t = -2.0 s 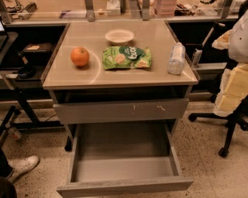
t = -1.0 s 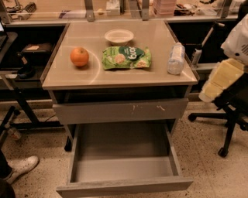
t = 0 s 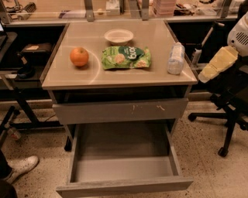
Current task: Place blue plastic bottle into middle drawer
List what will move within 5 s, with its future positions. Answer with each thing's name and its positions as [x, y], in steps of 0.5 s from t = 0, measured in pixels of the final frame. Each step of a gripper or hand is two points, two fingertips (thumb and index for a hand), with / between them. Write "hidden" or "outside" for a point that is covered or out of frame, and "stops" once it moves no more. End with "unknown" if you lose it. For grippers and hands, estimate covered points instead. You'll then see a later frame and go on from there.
black VR controller: hidden hidden hidden hidden hidden [5, 134] [9, 135] [10, 136] [9, 136] [2, 136] hidden
robot gripper with yellow fingers: [201, 79]/[236, 50] [192, 68]/[231, 48] [182, 58]/[226, 46] [173, 51]/[221, 45] [167, 52]/[214, 45] [160, 55]/[206, 48] [156, 58]/[202, 51] [157, 61]/[201, 54] [154, 62]/[198, 55] [157, 64]/[195, 57] [165, 65]/[188, 60]
human hand: outside outside outside outside [7, 133]/[3, 142] [16, 137]/[12, 137] [22, 140]/[16, 141] [24, 142]/[17, 143] [21, 144]/[16, 144] [12, 141]/[9, 142] outside

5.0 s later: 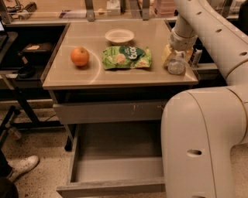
clear plastic bottle with blue label: [177, 58] [178, 58] [179, 57] [191, 56] [204, 58] [202, 57] [200, 59] [194, 70] [189, 78] [182, 83] [165, 93]
robot gripper with yellow fingers: [165, 65]/[188, 60] [167, 65]/[186, 60] [169, 64]/[188, 59] [180, 63]/[200, 57] [193, 66]/[214, 59] [191, 65]/[212, 59] [188, 67]/[209, 60] [182, 79]/[202, 71] [177, 87]/[196, 79] [170, 92]/[190, 84] [154, 101]/[172, 94]

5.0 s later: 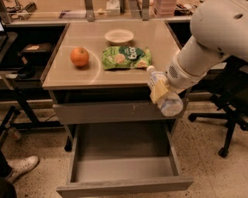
clear plastic bottle with blue label: [165, 93] [155, 107] [152, 114] [147, 128] [145, 135] [145, 138] [143, 141] [142, 150] [136, 152] [131, 153] [125, 155]
robot gripper with yellow fingers: [154, 101]/[172, 94] [143, 115]/[162, 107] [141, 123]/[160, 115] [138, 135]/[155, 129] [137, 141]/[153, 136] [136, 143]/[152, 139] [134, 145]/[152, 143] [133, 152]/[150, 153] [128, 154]/[145, 155] [123, 155]/[139, 157] [117, 156]/[133, 158]

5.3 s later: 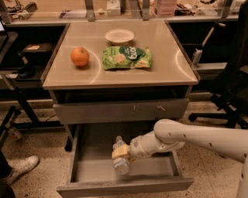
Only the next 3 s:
clear plastic bottle with blue label: [121, 156] [123, 155] [125, 155] [126, 158] [127, 160] stops
robot gripper with yellow fingers: [113, 156]/[129, 159] [115, 156]/[131, 159] [118, 155]/[133, 159] [119, 158]/[134, 162] [121, 159]/[134, 165] stops

